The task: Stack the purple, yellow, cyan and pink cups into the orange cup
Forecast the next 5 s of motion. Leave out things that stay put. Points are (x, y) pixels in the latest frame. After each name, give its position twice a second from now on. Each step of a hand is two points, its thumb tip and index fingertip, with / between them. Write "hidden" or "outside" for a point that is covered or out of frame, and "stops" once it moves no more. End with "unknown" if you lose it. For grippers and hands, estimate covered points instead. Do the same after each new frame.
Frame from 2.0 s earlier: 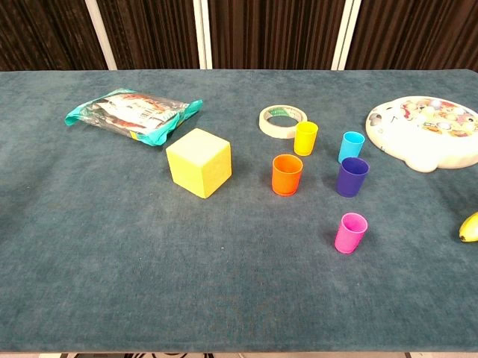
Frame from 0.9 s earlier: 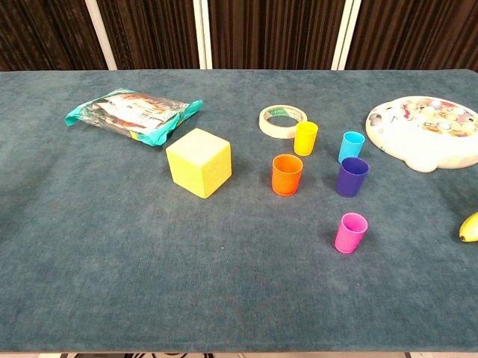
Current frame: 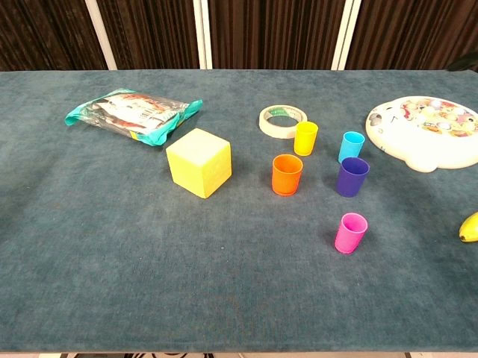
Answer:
purple cup: (352, 177) (352, 177) (352, 177) (352, 177) (352, 177) (352, 176) (351, 174) (344, 162) (313, 134) (296, 137) (297, 147)
right robot hand: (477, 123)/(447, 69) (397, 161)/(368, 116) (370, 164)/(350, 129) (362, 172)/(344, 140) (361, 178)/(347, 153) (356, 176)/(345, 155) (354, 173)/(346, 154) (346, 161)/(339, 142) (315, 133)/(307, 113) (298, 136)/(290, 116) (299, 147)/(291, 127)

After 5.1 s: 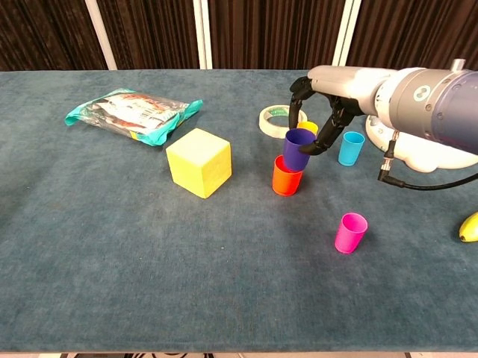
purple cup: (298, 149) (296, 156) (287, 173) stops
yellow cup: (305, 138) (305, 138) (305, 138) (305, 138) (305, 138) (305, 138) (305, 138) (305, 138) (303, 131) (304, 124) (305, 124)
right robot hand: (300, 149)/(292, 129) (297, 157)/(290, 137) (295, 153)/(281, 118) (303, 125)/(291, 88) (302, 121)/(296, 96) (305, 132)/(302, 112) (306, 137)/(303, 120) (304, 137)/(302, 121) (302, 130)/(300, 114) (305, 123)/(300, 105) (308, 123)/(301, 103)

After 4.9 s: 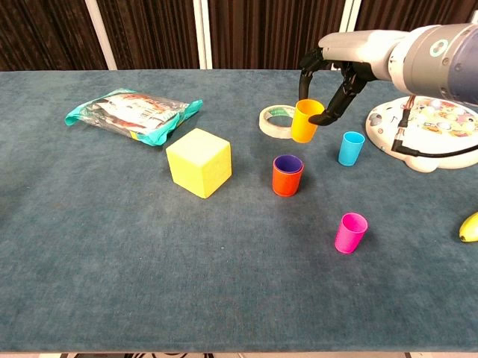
yellow cup: (306, 121) (302, 136) (294, 145) (296, 151) (289, 168) (288, 172) stops
cyan cup: (351, 148) (351, 148) (351, 148) (351, 148) (351, 148) (351, 148) (351, 148) (351, 148) (351, 148) (350, 148) (344, 136)
right robot hand: (308, 120)/(302, 100) (305, 136)/(297, 116) (296, 145)/(290, 125) (298, 152)/(291, 132) (300, 155)/(284, 122) (322, 131)/(310, 99) (345, 136)/(337, 114) (350, 148)/(343, 130) (352, 150)/(347, 132) (351, 148)/(347, 132) (345, 136)/(341, 120)

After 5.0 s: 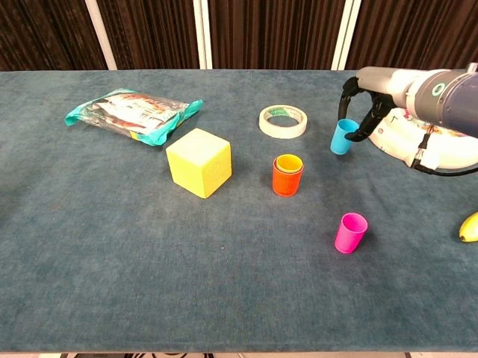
cyan cup: (344, 136) (320, 122) (308, 131) (302, 137) (299, 143) (295, 153) (289, 168) stops
right robot hand: (345, 136)/(341, 120) (323, 121)/(315, 103) (311, 131)/(302, 111) (305, 138)/(297, 119) (301, 144)/(294, 125) (300, 150)/(290, 128) (300, 157)/(284, 126) (332, 165)/(306, 122) (368, 222)/(334, 173) (373, 239)/(344, 192) (372, 244)/(352, 213)

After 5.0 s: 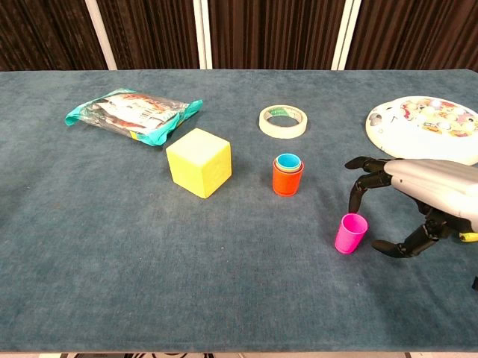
pink cup: (350, 233) (350, 234) (350, 234) (348, 232) (341, 199) (323, 145) (298, 123) (292, 133) (294, 142) (296, 148) (293, 156)
right robot hand: (372, 244)/(352, 213) (361, 245)/(345, 217) (356, 244)/(342, 219) (351, 240)/(340, 218) (345, 205)/(335, 184) (325, 146)/(317, 127) (298, 123)/(293, 105) (291, 133)/(287, 116) (294, 142)/(289, 124) (295, 148)/(291, 131) (307, 142)/(300, 113)

